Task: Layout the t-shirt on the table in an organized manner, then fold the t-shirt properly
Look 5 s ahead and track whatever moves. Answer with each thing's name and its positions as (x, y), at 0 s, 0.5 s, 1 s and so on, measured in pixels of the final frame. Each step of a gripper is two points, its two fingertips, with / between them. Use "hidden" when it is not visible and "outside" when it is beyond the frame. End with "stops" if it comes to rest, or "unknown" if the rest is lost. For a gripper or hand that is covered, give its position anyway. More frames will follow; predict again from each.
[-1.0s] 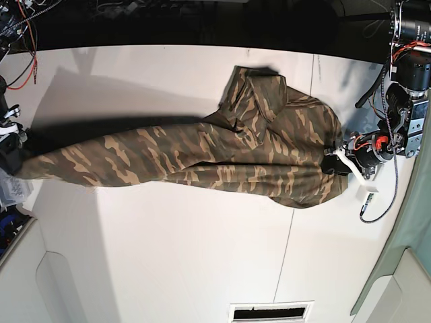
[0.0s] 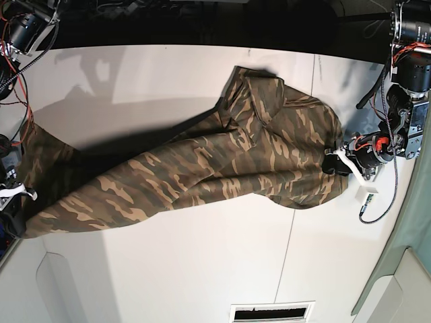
camouflage t-shirt: (205, 159) (216, 153) (219, 150) (218, 149) (218, 149) (218, 149) (218, 149) (217, 146) (213, 136) (210, 126) (209, 120)
robot's left gripper: (331, 156)/(317, 151) (331, 156)/(317, 152) (317, 162)/(305, 156) (296, 160)/(284, 149) (265, 137)/(251, 127) (246, 149)/(234, 139) (245, 137)/(232, 126) (243, 126)/(229, 114) (224, 126)/(222, 124) (209, 24)/(209, 22) (222, 56)/(220, 46)
robot's right gripper: (20, 237)/(19, 237) (40, 195)/(31, 191) (52, 162)/(42, 157) (50, 165)/(40, 160) (50, 168)/(37, 160) (51, 166)/(37, 158) (59, 164)/(45, 156) (69, 163)/(55, 154) (69, 161)/(55, 153) (66, 159)/(51, 151) (60, 161)/(47, 152)

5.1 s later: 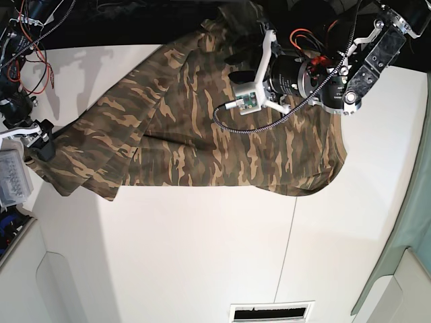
camouflage t-shirt: (209, 119) (212, 124) (217, 135) (212, 136) (215, 140) stops
robot's left gripper: (229, 71)/(225, 55) (265, 133)/(255, 121) (271, 175)/(262, 169) (281, 191)/(271, 186) (283, 189)/(273, 184) (276, 185)/(266, 180) (272, 185)/(262, 179) stops
robot's right gripper: (51, 162)/(39, 152) (53, 171)/(37, 161) (58, 171)/(58, 171) (29, 143)/(28, 143) (26, 126)/(14, 117) (84, 168)/(67, 161) (125, 166)/(109, 163) (126, 164)/(100, 160) (121, 166)/(111, 163) (117, 169)/(117, 169) (122, 164)/(109, 162)

